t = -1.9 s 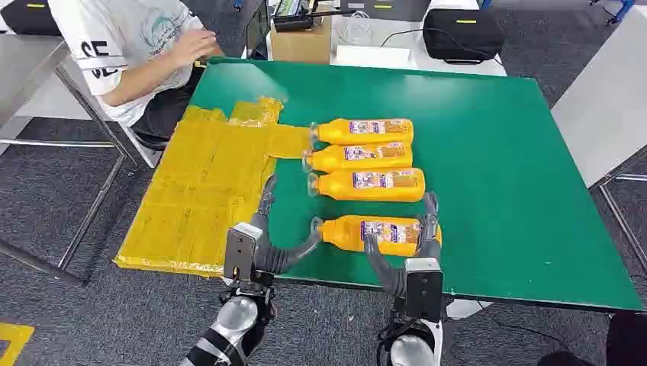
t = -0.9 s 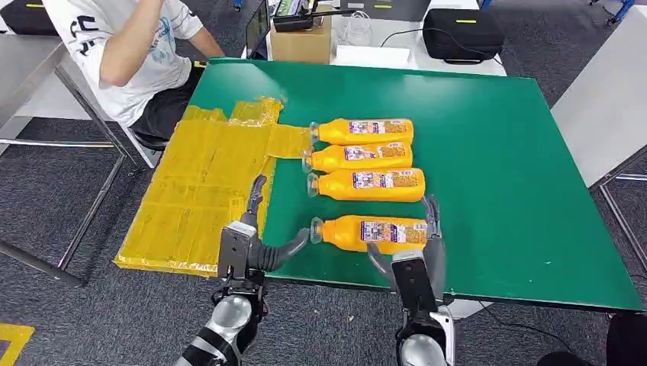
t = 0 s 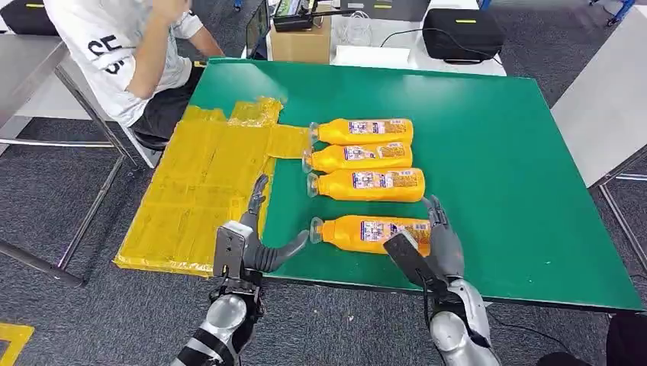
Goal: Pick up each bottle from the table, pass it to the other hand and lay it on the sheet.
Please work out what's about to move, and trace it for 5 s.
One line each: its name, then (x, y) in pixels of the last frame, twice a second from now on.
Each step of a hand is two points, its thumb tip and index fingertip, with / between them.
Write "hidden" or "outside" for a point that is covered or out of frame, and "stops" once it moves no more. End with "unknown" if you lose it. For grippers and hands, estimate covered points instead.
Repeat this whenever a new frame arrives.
orange detergent bottle: (379, 234) (379, 234) (377, 232) (371, 226) (367, 222) (355, 195) (349, 182) (327, 180) (307, 182) (293, 187) (247, 169)
left robot hand: (307, 233)/(266, 176) (308, 234)/(269, 177) (308, 234)/(271, 177) (307, 231)/(269, 176) (300, 226)/(258, 174) (296, 210)/(252, 159) (300, 207)/(260, 156) (320, 211)/(284, 164) (324, 208)/(294, 164) (315, 201)/(292, 159) (271, 172)/(234, 145)
right robot hand: (392, 250)/(429, 197) (393, 251)/(422, 209) (395, 250)/(420, 206) (399, 254)/(409, 213) (395, 252)/(406, 211) (376, 237)/(402, 195) (370, 228)/(398, 185) (352, 222)/(376, 176) (335, 224)/(357, 177) (321, 232)/(342, 184) (324, 233)/(364, 173)
human hand (person's right) on the left: (183, 2)/(190, 3) outside outside outside outside outside outside outside outside outside (204, 62)/(217, 69)

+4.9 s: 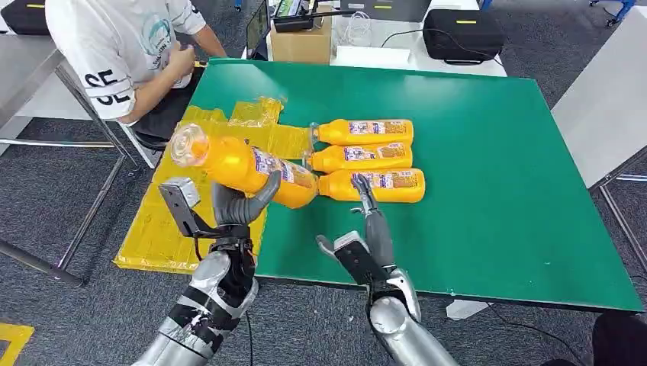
orange detergent bottle: (251, 170) (231, 164) (217, 186) (207, 192) (197, 198) (197, 199) (196, 200) (200, 189) (218, 131) (225, 108) (224, 107)
orange detergent bottle: (368, 185) (368, 185) (379, 206) (380, 222) (380, 239) (380, 239) (380, 239) (382, 238) (391, 235) (382, 218) (359, 192)
left robot hand: (277, 173)/(237, 147) (249, 167)/(224, 140) (228, 199)/(231, 165) (223, 206)/(230, 172) (217, 212)/(228, 180) (225, 206)/(222, 168) (233, 199)/(215, 157) (242, 194)/(213, 147) (253, 191)/(229, 143) (267, 191)/(245, 142) (282, 193)/(260, 142)
right robot hand: (318, 238)/(356, 176) (346, 216)/(394, 161) (357, 213)/(406, 155) (362, 213)/(411, 154) (368, 213)/(417, 153) (374, 226)/(415, 169) (380, 239)/(413, 184) (388, 250)/(411, 199) (405, 251)/(408, 210) (396, 241)/(397, 202) (372, 223)/(379, 181)
human hand (person's right) on the left: (179, 42)/(192, 48) (303, 140)/(314, 155) (370, 194)/(366, 218) (284, 104)/(291, 128) (198, 14)/(216, 38) (188, 70)/(193, 98) (178, 127)/(170, 158) (173, 162)/(157, 194) (187, 112)/(182, 139) (191, 95)/(190, 118) (188, 99)/(187, 119)

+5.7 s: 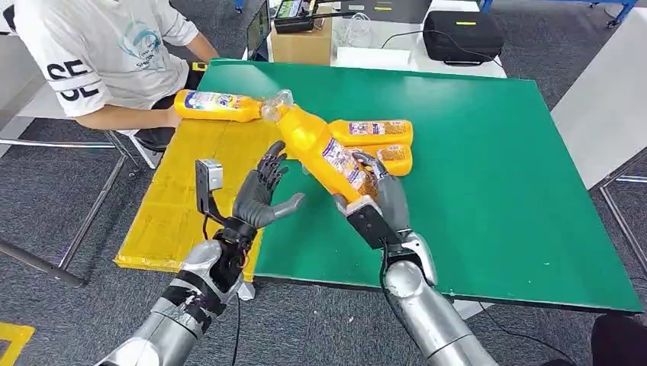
orange detergent bottle: (328, 156) (303, 166) (278, 176) (253, 169) (231, 164) (225, 180) (219, 196) (215, 205) (215, 206) (214, 200) (212, 192)
orange detergent bottle: (360, 161) (360, 161) (360, 161) (360, 161) (360, 161) (366, 188) (372, 216) (376, 234) (377, 236) (380, 237) (383, 237)
left robot hand: (302, 196)/(282, 143) (301, 192)/(284, 143) (300, 188)/(286, 144) (276, 170)/(246, 144) (251, 170)/(234, 136) (242, 188)/(231, 153) (234, 206)/(229, 170) (221, 213)/(222, 175) (204, 203)/(208, 163) (211, 197)/(208, 157) (225, 191)/(212, 152)
right robot hand: (337, 197)/(354, 153) (318, 206)/(330, 161) (299, 215)/(306, 169) (298, 226)/(321, 162) (331, 207)/(377, 146) (343, 205)/(391, 144) (356, 203)/(405, 142) (367, 202)/(414, 146) (376, 203)/(416, 159) (382, 216)/(406, 178) (386, 233)/(392, 199)
human hand (person's right) on the left: (184, 105)/(182, 121) (184, 105)/(182, 121) (184, 105)/(182, 121) (184, 105)/(182, 121) (146, 21)/(161, 49) (219, 95)/(231, 121) (293, 170)/(302, 194) (333, 192)/(340, 212) (323, 136)/(327, 149) (277, 135)/(273, 150) (222, 147)/(209, 168)

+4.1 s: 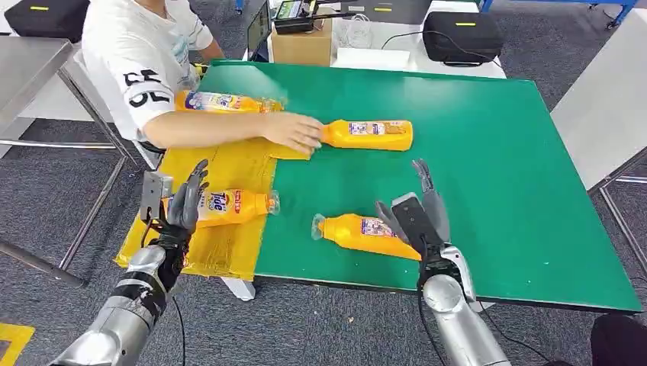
orange detergent bottle: (215, 206) (213, 198) (211, 190) (210, 169) (208, 128) stops
orange detergent bottle: (377, 237) (381, 237) (384, 237) (389, 233) (397, 225) (397, 220) (397, 214) (397, 214) (397, 214) (384, 201) (371, 189)
left robot hand: (200, 201)/(205, 161) (214, 196)/(209, 156) (227, 190)/(213, 151) (239, 190)/(216, 148) (248, 196)/(219, 151) (252, 197)/(223, 152) (257, 198)/(226, 153) (255, 204)/(225, 159) (256, 207)/(227, 160) (253, 206)/(224, 159) (251, 205)/(221, 159)
right robot hand: (378, 203)/(417, 162) (382, 220)/(403, 182) (387, 236)/(389, 203) (393, 242)/(387, 210) (401, 232)/(401, 198) (380, 220)/(397, 180) (358, 209)/(392, 162) (374, 219)/(409, 179) (388, 232)/(419, 197) (380, 223)/(404, 189) (372, 215)/(390, 181)
human hand (person's right) on the left: (321, 124)/(325, 136) (266, 137)/(260, 154) (211, 150)/(196, 171) (176, 145)/(161, 170) (170, 114)/(170, 141) (171, 114)/(170, 137) stops

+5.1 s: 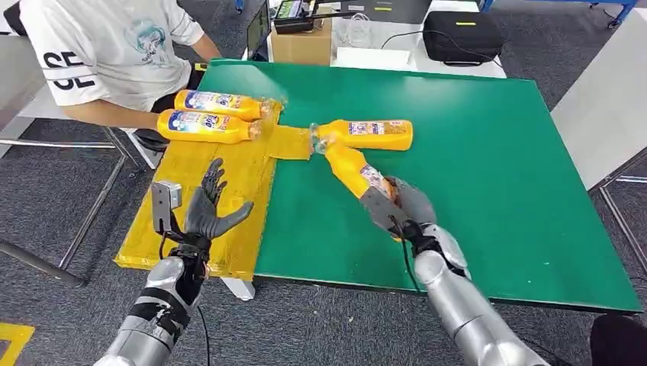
orange detergent bottle: (368, 186) (333, 184) (298, 182) (275, 183) (265, 186) (235, 186) (206, 187) (189, 193) (191, 205) stops
orange detergent bottle: (364, 134) (364, 134) (364, 134) (371, 155) (385, 200) (381, 213) (377, 227) (375, 234) stops
left robot hand: (251, 204)/(220, 159) (267, 204)/(244, 154) (284, 203)/(268, 149) (289, 197)/(274, 149) (273, 186)/(254, 155) (251, 191)/(239, 157) (228, 196)/(224, 159) (215, 205)/(218, 169) (221, 218)/(225, 183) (234, 221)/(230, 181) (226, 214)/(227, 171)
right robot hand: (370, 213)/(387, 179) (343, 216)/(356, 176) (316, 218)/(324, 173) (301, 228)/(302, 174) (306, 243)/(306, 177) (331, 223)/(354, 160) (356, 203)/(402, 144) (374, 191)/(433, 135) (380, 191)/(437, 137) (382, 191)/(437, 139) (377, 201)/(424, 150)
human hand (person's right) on the left: (172, 114)/(170, 133) (236, 116)/(233, 136) (301, 118)/(296, 139) (344, 138)/(340, 160) (347, 166)/(348, 189) (316, 115)/(321, 137) (285, 65)/(294, 86) (227, 40)/(237, 60) (157, 62)/(162, 80) (183, 95)/(178, 111) (167, 92)/(167, 105)

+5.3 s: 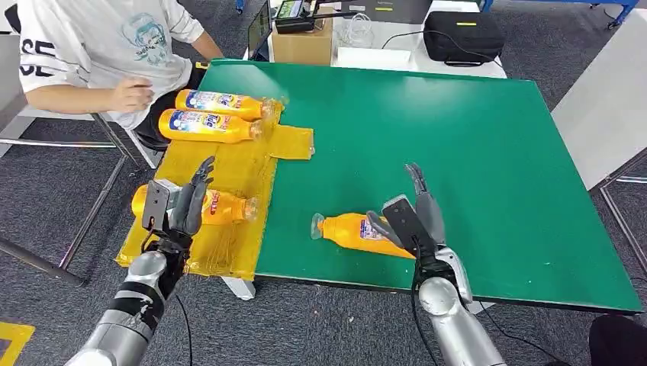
orange detergent bottle: (192, 205) (192, 205) (195, 188) (195, 151) stops
orange detergent bottle: (376, 234) (377, 232) (379, 225) (393, 224) (354, 188) (330, 174) (312, 172) (290, 177) (282, 181) (247, 167) (221, 169)
left robot hand: (206, 197)/(212, 158) (229, 195)/(217, 152) (247, 199)/(227, 147) (251, 193)/(235, 143) (247, 191)/(218, 145) (270, 191)/(245, 142) (285, 190)/(266, 138) (292, 186)/(279, 133) (289, 183)/(280, 142) (271, 171)/(237, 138) (246, 178)/(233, 142)
right robot hand: (369, 213)/(409, 165) (371, 239)/(396, 189) (385, 248)/(382, 206) (399, 237)/(394, 201) (353, 207)/(364, 171) (333, 202)/(348, 163) (321, 205)/(332, 161) (302, 209)/(307, 163) (297, 217)/(306, 156) (312, 206)/(345, 144) (348, 196)/(399, 138)
human hand (person's right) on the left: (150, 82)/(153, 93) (159, 147)/(146, 175) (169, 158)/(156, 172) (165, 128)/(155, 147) (139, 139)/(139, 157) (178, 102)/(174, 115) outside outside outside outside outside

